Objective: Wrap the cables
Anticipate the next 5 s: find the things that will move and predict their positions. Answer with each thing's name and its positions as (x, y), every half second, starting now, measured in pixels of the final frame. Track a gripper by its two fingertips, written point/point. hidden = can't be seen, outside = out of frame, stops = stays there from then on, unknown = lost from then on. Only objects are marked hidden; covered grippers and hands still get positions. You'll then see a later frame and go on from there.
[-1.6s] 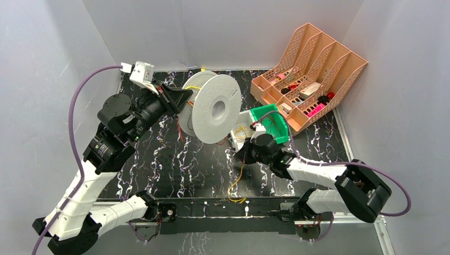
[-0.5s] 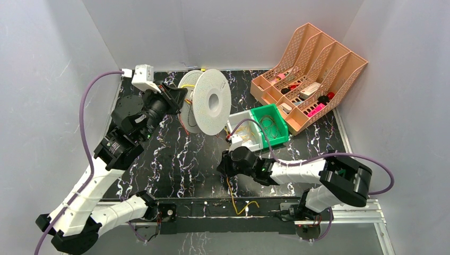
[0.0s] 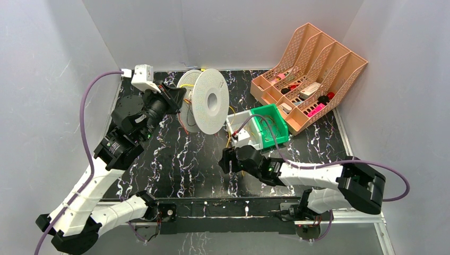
white cable spool: (203, 101) (203, 101) (203, 102) (203, 102) (204, 103) (204, 102) (206, 100) (207, 98) (208, 97) (207, 102) (207, 112)
yellow cable: (229, 132) (228, 132) (227, 131) (227, 131) (227, 131) (229, 134) (227, 141) (218, 143) (210, 145) (205, 149) (203, 156)
robot's left gripper: (183, 87)/(185, 87) (183, 87)/(185, 87) (183, 88)/(185, 87) (184, 88)/(185, 88) (184, 88)/(186, 88) (185, 88)/(186, 88) (187, 86)/(188, 86) (188, 84)/(189, 84) (188, 82)/(189, 82) (192, 88)/(193, 87) (192, 101)/(193, 101)
robot's right gripper: (219, 162)/(231, 158) (228, 145)/(246, 140) (232, 130)/(246, 128) (226, 120)/(236, 119) (228, 119)/(228, 119) (233, 129)/(233, 129) (225, 149)/(225, 149) (212, 158)/(212, 158) (200, 163)/(200, 163) (188, 166)/(188, 166) (186, 150)/(186, 150)

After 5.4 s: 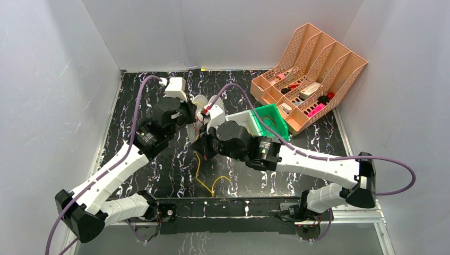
white cable spool: (207, 120) (209, 138) (210, 147) (211, 150) (212, 154) (212, 154) (212, 151) (212, 150) stops
yellow cable: (200, 161) (214, 151) (229, 144) (238, 147) (238, 147) (234, 151) (227, 152) (224, 150) (221, 149) stops
robot's left gripper: (194, 105)/(196, 105) (203, 119)/(204, 119) (207, 129)/(208, 130) (208, 135)/(209, 136) (208, 139)/(209, 140) (207, 137)/(208, 138) (206, 132)/(207, 134) (206, 131)/(207, 132) stops
robot's right gripper: (192, 145)/(192, 145) (206, 127)/(206, 127) (221, 128)/(221, 128) (235, 139)/(235, 139) (239, 142)/(240, 141) (236, 146)/(239, 144) (235, 156)/(240, 154) (238, 158)/(244, 156) (240, 165)/(247, 164) (242, 169)/(245, 170) (241, 171)/(244, 171)

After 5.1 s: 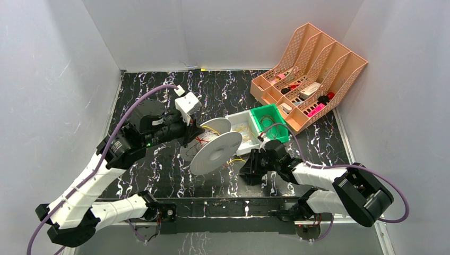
white cable spool: (212, 147) (212, 147) (212, 147) (213, 147) (214, 147) (216, 136) (216, 121) (214, 119) (216, 125) (217, 133) (215, 146)
yellow cable: (219, 147) (220, 148) (220, 148) (220, 148) (221, 147) (219, 143) (215, 136) (212, 132) (213, 133) (214, 133) (218, 137)
robot's left gripper: (204, 129)/(205, 130) (205, 129)/(205, 130) (205, 129)/(206, 130) (206, 129)/(206, 130) (206, 129)/(207, 131) (207, 129)/(208, 130) (207, 114)/(208, 115) (203, 104)/(205, 104) (204, 104)/(205, 105) (204, 113)/(205, 113) (209, 120)/(211, 121)
robot's right gripper: (240, 170)/(244, 171) (242, 170)/(244, 170) (241, 170)/(245, 170) (241, 170)/(244, 170) (239, 169)/(243, 169) (239, 170)/(239, 170) (236, 174)/(236, 174) (228, 174)/(228, 174) (219, 171)/(219, 171) (211, 157)/(211, 157) (212, 134)/(212, 134)

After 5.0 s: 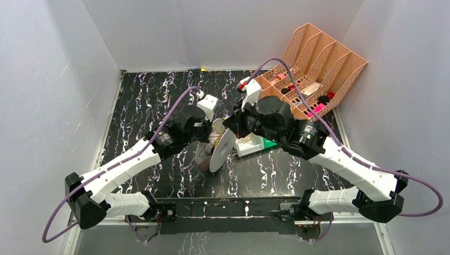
white cable spool: (215, 145) (213, 157) (212, 157) (214, 152) (218, 144) (220, 140) (219, 138) (216, 138) (216, 136) (214, 132) (210, 128)
yellow cable: (218, 137) (223, 141) (219, 145) (218, 144) (222, 134) (222, 131) (219, 131) (216, 132) (216, 132) (214, 131) (210, 128)
robot's left gripper: (211, 129)/(212, 129) (209, 141)/(210, 142) (207, 141)/(208, 142) (207, 134)/(208, 135) (212, 119)/(213, 120) (214, 114)/(215, 114) (204, 112)/(205, 112) (198, 115)/(199, 115) (199, 113)/(200, 113) (197, 113)/(198, 112) (193, 112)/(194, 111)
robot's right gripper: (224, 122)/(224, 122) (245, 121)/(245, 121) (246, 146)/(246, 146) (238, 153)/(238, 153) (230, 155)/(230, 155) (226, 152)/(226, 152) (221, 142)/(221, 142) (218, 143)/(218, 143) (222, 141)/(222, 141) (223, 143)/(223, 143) (217, 142)/(217, 142)

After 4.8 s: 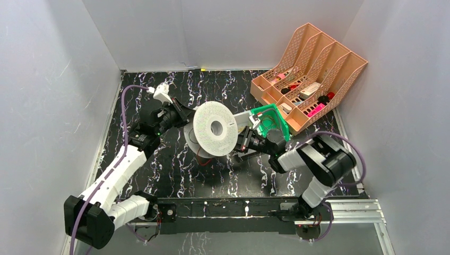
white cable spool: (211, 130) (208, 127) (205, 123) (203, 121) (202, 122) (203, 118) (204, 114) (207, 113) stops
yellow cable: (211, 130) (208, 127) (205, 123) (202, 121) (201, 122) (201, 118) (203, 115) (206, 115) stops
robot's left gripper: (196, 112)/(197, 111) (192, 112)/(193, 111) (188, 109)/(189, 109) (185, 112)/(186, 111) (184, 114)/(185, 113) (184, 108)/(185, 107) (184, 109)/(187, 107) (181, 112)/(186, 107) (178, 119)/(185, 113) (170, 119)/(182, 111) (164, 119)/(182, 111)
robot's right gripper: (222, 143)/(222, 143) (216, 141)/(216, 141) (214, 139)/(214, 139) (210, 143)/(210, 143) (213, 143)/(213, 144) (217, 143)/(218, 144) (224, 143)/(227, 143) (229, 145)/(232, 144) (232, 147)/(236, 147) (238, 142)/(246, 142) (249, 128)/(263, 128)

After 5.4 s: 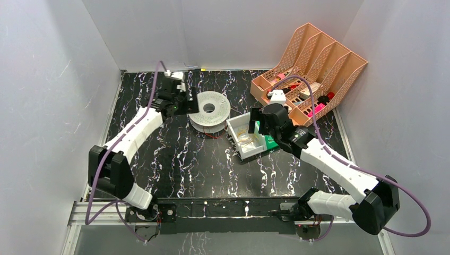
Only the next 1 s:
robot's left gripper: (177, 110)/(198, 108) (197, 113)/(217, 118) (198, 115)/(217, 122)
robot's right gripper: (250, 123)/(270, 122) (256, 114)/(277, 114) (262, 108)/(284, 110)

